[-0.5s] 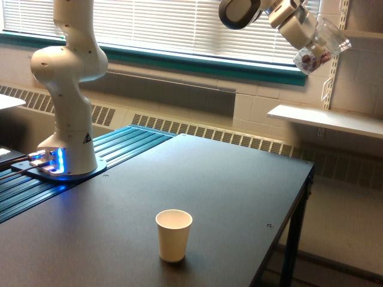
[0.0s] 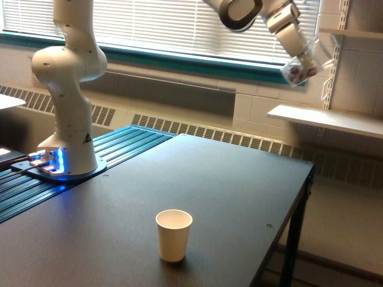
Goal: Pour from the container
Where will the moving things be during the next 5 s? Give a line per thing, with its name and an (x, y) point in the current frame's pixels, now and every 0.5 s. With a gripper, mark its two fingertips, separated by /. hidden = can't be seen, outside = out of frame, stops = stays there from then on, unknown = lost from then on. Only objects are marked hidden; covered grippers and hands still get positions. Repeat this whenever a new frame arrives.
clear plastic cup: (308, 63) (259, 82) (210, 100) (175, 139) (160, 163) (165, 172) (173, 175) (173, 177) stops
red and white wrapped candies: (301, 74) (251, 88) (200, 102) (167, 141) (151, 163) (158, 170) (167, 172) (169, 175) (171, 181) (173, 189) (178, 230)
gripper: (310, 61)/(310, 61) (269, 74)/(270, 74) (216, 94)/(218, 94) (174, 135)/(177, 134) (155, 157)/(159, 157) (160, 168)/(163, 168) (170, 166)/(173, 166) stops

